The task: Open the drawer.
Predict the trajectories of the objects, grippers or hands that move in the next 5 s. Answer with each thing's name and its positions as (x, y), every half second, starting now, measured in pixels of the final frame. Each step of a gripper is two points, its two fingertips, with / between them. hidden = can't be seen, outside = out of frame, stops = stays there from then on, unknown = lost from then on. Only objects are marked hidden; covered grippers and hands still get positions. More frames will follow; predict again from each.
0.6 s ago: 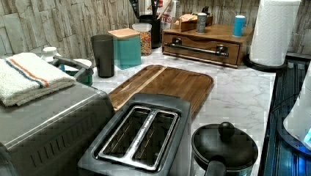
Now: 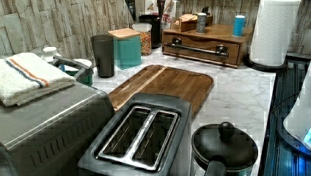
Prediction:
wooden drawer with metal handle: (204, 45) (204, 45) (204, 45) (204, 45) (204, 45) (204, 45) (204, 45) (204, 45) (204, 45) (203, 46) (198, 49)
black robot gripper: (135, 21)/(160, 18) (148, 25)/(169, 21) (160, 30)/(177, 24) (173, 34)/(186, 26) (176, 39)/(186, 29) (175, 43)/(185, 32) (175, 47)/(185, 38) (181, 58)/(191, 48) (186, 65)/(196, 54) (185, 67)/(195, 55) (178, 72)/(189, 59)

